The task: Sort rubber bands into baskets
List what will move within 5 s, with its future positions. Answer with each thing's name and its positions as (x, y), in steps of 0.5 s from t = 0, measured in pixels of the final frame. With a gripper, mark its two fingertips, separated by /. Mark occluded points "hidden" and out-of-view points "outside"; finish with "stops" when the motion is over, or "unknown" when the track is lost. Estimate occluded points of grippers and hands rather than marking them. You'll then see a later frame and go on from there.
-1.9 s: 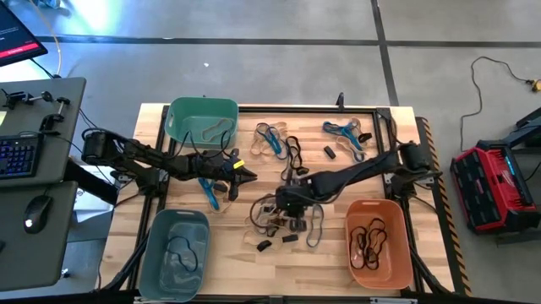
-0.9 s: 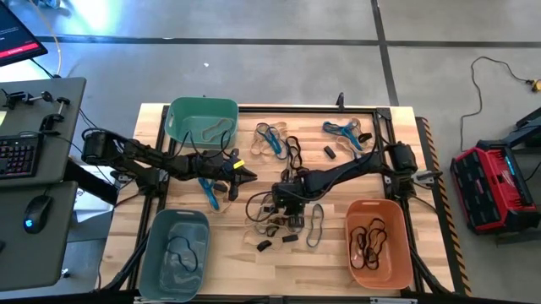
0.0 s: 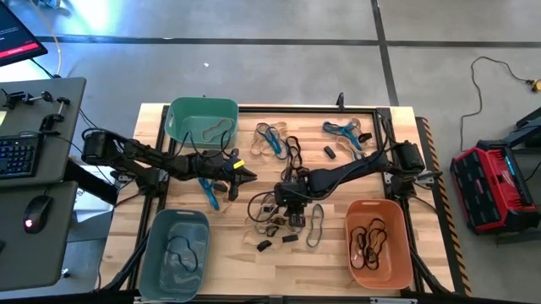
folded black rubber band: (291, 220) (291, 220) (291, 220) (292, 215) hidden hidden hidden hidden hidden hidden (362, 230)
robot's left gripper: (257, 177)/(257, 179) (257, 177)/(257, 179) (257, 177)/(257, 179) (257, 177)/(257, 179) (257, 177)/(257, 179) (257, 176)/(257, 178) (257, 175)/(257, 177) (257, 174)/(257, 176) (256, 176)/(256, 178) (245, 176)/(245, 178) (226, 164)/(227, 167)
robot's right gripper: (289, 209)/(289, 207) (289, 212)/(290, 205) (290, 213)/(291, 208) (292, 203)/(292, 203) (312, 199)/(312, 199) (349, 219)/(349, 219) (362, 228)/(362, 228) (364, 228)/(366, 226) (353, 213)/(358, 206) (319, 197)/(319, 197) (295, 186)/(295, 186)

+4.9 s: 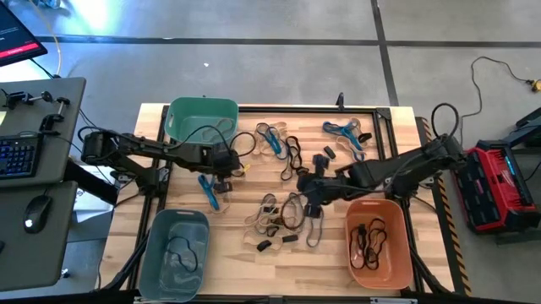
folded black rubber band: (220, 187) (220, 187) (220, 187) (220, 186) (239, 182) (254, 183) (258, 187) (263, 188) (266, 188) (268, 188) (282, 196)
robot's left gripper: (230, 168)/(230, 170) (220, 159)/(222, 166) (223, 164)/(224, 169) (227, 168)/(227, 168) (246, 179)/(246, 179) (255, 188)/(255, 188) (257, 192)/(257, 192) (259, 190)/(259, 190) (259, 190)/(259, 191) (262, 184)/(260, 189) (265, 175)/(263, 185)
robot's right gripper: (298, 185)/(298, 185) (291, 191)/(291, 191) (290, 191)/(290, 191) (290, 193)/(290, 193) (277, 194)/(278, 192) (263, 186)/(265, 178) (258, 189)/(260, 181) (261, 189)/(262, 181) (260, 187)/(260, 186) (263, 185)/(263, 185) (278, 190)/(278, 190)

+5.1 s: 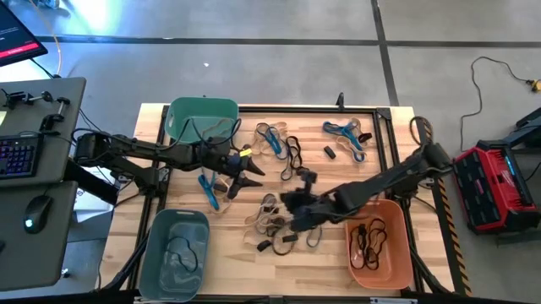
folded black rubber band: (285, 198) hidden hidden hidden (356, 236) (356, 236) (356, 236) (356, 236) (356, 236) (356, 236) hidden
robot's right gripper: (286, 195)/(286, 195) (348, 218)/(348, 218) (357, 237)/(357, 237) (364, 234)/(367, 229) (339, 218)/(343, 210) (300, 191)/(302, 184) (303, 171)/(305, 165) (301, 176)/(304, 168) (302, 176)/(306, 166) (302, 173)/(302, 173) (307, 183)/(307, 183)

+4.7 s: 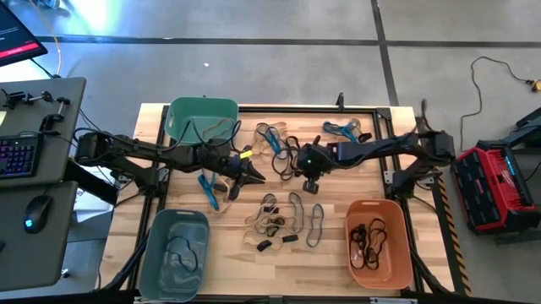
folded black rubber band: (300, 171) hidden hidden hidden hidden hidden hidden (374, 220) stops
folded black rubber band: hidden hidden (330, 152) (330, 152) (330, 152) hidden hidden hidden (330, 155) (331, 170) (332, 185)
robot's right gripper: (302, 174)/(303, 174) (317, 194)/(317, 194) (354, 224)/(354, 224) (370, 231)/(370, 230) (364, 223)/(369, 215) (339, 179)/(342, 174) (329, 160)/(334, 156) (327, 153)/(334, 148) (327, 160)/(334, 155) (328, 156)/(328, 155) (321, 165)/(321, 165)

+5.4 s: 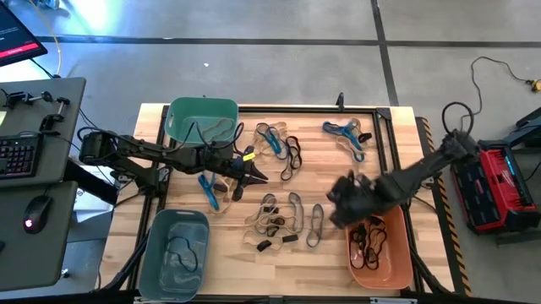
folded black rubber band: (332, 197) hidden hidden hidden hidden (358, 234) stops
robot's right gripper: (336, 203)/(336, 203) (369, 230)/(369, 230) (374, 238)/(377, 237) (358, 220)/(366, 214) (324, 196)/(330, 189) (293, 212)/(295, 203) (281, 228)/(282, 219) (284, 225)/(285, 219) stops

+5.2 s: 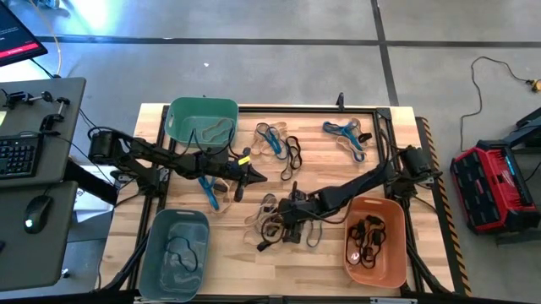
black rubber band loop: (276, 220) (276, 220) (302, 226) (330, 234) (355, 241) (353, 246) stops
robot's right gripper: (281, 224)/(283, 216) (281, 218)/(281, 215) (291, 219)/(291, 218) (342, 234)/(342, 234) (366, 235)/(367, 234) (366, 246)/(372, 241) (361, 249)/(369, 242) (322, 208)/(327, 203) (293, 174)/(296, 169) (296, 170)/(301, 160) (296, 170)/(298, 163)

